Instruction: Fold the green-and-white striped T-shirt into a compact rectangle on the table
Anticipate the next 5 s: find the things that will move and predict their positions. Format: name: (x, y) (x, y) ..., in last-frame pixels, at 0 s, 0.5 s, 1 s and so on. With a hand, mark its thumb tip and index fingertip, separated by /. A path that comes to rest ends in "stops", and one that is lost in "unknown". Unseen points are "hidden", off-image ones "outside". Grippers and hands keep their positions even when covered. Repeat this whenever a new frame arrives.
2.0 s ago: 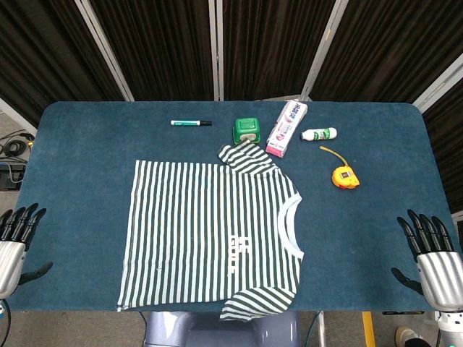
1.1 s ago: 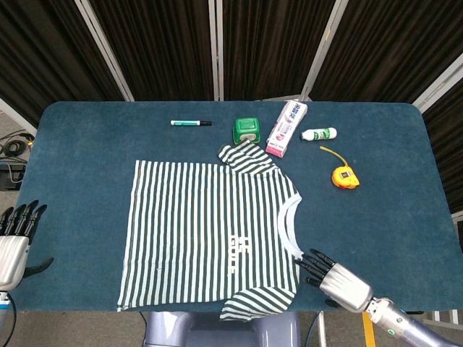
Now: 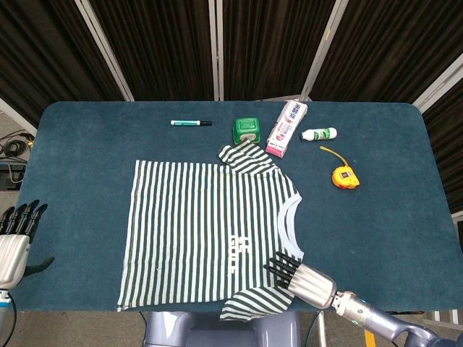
left robot hand: (54, 257)/(47, 205) (54, 257)/(46, 205) (75, 265)/(77, 213) (112, 296)/(124, 267) (118, 312)/(131, 292) (118, 314)/(131, 295) (123, 311)/(132, 294) (123, 310)/(132, 292) (123, 308)/(132, 294) (125, 303)/(131, 294) (125, 305)/(129, 300)
right robot hand: (287, 291)/(278, 283) (279, 285)/(270, 277) (277, 285)/(270, 278) (276, 284)/(269, 276) (276, 283)/(270, 274) (278, 283)/(272, 275) (278, 283)/(273, 275) (278, 283)/(272, 275) (277, 282)/(271, 275) (276, 282)/(271, 275) (276, 285)/(271, 279)

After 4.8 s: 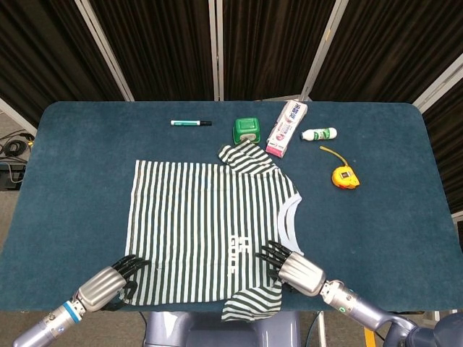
green-and-white striped T-shirt: (213, 232) (212, 233) (212, 244) (213, 257) (214, 265) (215, 268) (216, 258) (219, 240) (219, 230) (219, 225) (219, 223)
left robot hand: (125, 302)/(130, 297) (124, 309)/(129, 303) (121, 327)/(125, 321) (117, 343)/(122, 339) (117, 346)/(123, 346) (120, 346)/(125, 346) (117, 318)/(122, 315) (115, 270)/(119, 264) (127, 241)/(130, 234) (132, 226)/(135, 219) (133, 216)/(136, 209)
right robot hand: (276, 282)/(271, 276) (275, 289)/(270, 283) (278, 306)/(273, 301) (282, 324)/(276, 320) (283, 334)/(279, 330) (285, 336)/(281, 332) (289, 308)/(284, 303) (294, 261)/(288, 255) (293, 231)/(288, 226) (292, 218)/(287, 212) (290, 210)/(285, 204)

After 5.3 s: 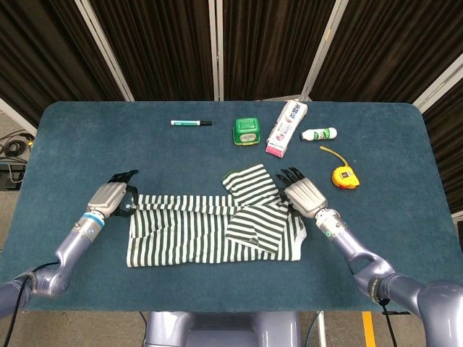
left robot hand: (134, 210)/(136, 204) (134, 210)/(135, 203) (135, 208)/(136, 201) (136, 207)/(137, 200) (136, 207)/(137, 201) (133, 204)/(133, 180) (128, 204)/(130, 164) (123, 206)/(125, 162) (107, 209)/(105, 163) (83, 223)/(76, 173) (73, 228)/(63, 177)
right robot hand: (289, 206)/(284, 200) (287, 203)/(282, 197) (287, 202)/(282, 195) (287, 200)/(281, 193) (287, 198)/(281, 192) (287, 199)/(281, 192) (286, 199)/(280, 191) (287, 202)/(278, 186) (297, 209)/(277, 170) (306, 201)/(285, 160) (274, 175)/(262, 147)

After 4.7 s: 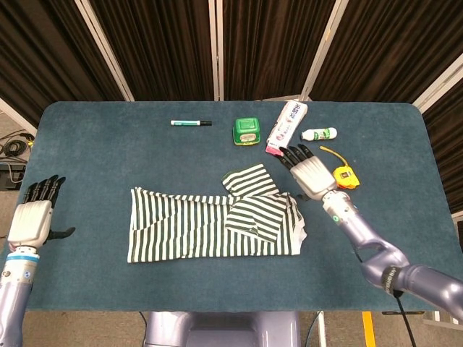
left robot hand: (74, 228)/(65, 178) (71, 227)/(61, 177) (69, 226)/(58, 177) (70, 227)/(60, 178) (72, 228)/(62, 178) (73, 228)/(64, 179) (74, 229)/(65, 180) (77, 231)/(69, 181) (81, 234)/(74, 183) (83, 236)/(77, 185) (85, 237)/(79, 186)
right robot hand: (297, 196)/(276, 155) (258, 160)/(253, 141) (243, 156)/(242, 141) (246, 160)/(244, 146) (252, 162)/(249, 146) (257, 166)/(252, 150) (255, 169)/(248, 150) (255, 169)/(246, 147) (255, 178)/(244, 155) (256, 189)/(245, 168) (256, 202)/(245, 183)

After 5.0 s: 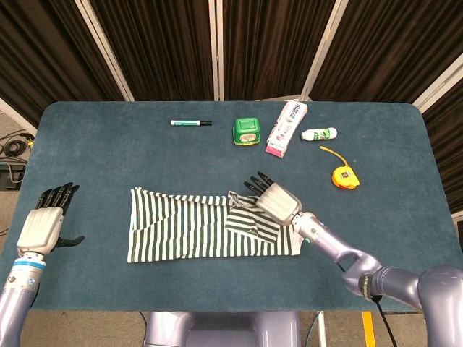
left robot hand: (85, 237)/(79, 186) (84, 237)/(79, 186) (84, 237)/(79, 186) (85, 238)/(79, 187) (88, 241)/(85, 190) (104, 237)/(110, 192) (125, 231)/(141, 196) (130, 232)/(147, 206) (128, 234)/(145, 212) (129, 234)/(148, 214) (135, 230)/(152, 213)
right robot hand: (256, 202)/(245, 183) (251, 217)/(239, 196) (255, 229)/(237, 211) (261, 241)/(237, 223) (285, 238)/(260, 217) (326, 233)/(311, 201) (365, 233)/(364, 188) (370, 233)/(378, 188) (371, 234)/(380, 189) stops

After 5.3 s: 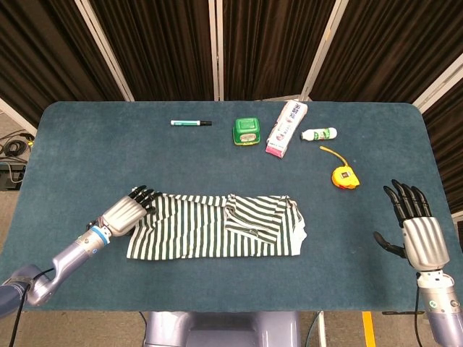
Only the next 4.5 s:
green-and-white striped T-shirt: (216, 226) (216, 226) (216, 226) (205, 226) (169, 223) (142, 220) (157, 220) (174, 223) (176, 223) (178, 225)
left robot hand: (139, 228)/(154, 213) (142, 227)/(153, 216) (147, 228)/(150, 223) (132, 224)/(135, 220) (92, 217)/(96, 212) (76, 210)/(80, 203) (118, 210)/(124, 200) (174, 224)/(182, 211) (190, 228)/(199, 213) (195, 216)/(213, 173)

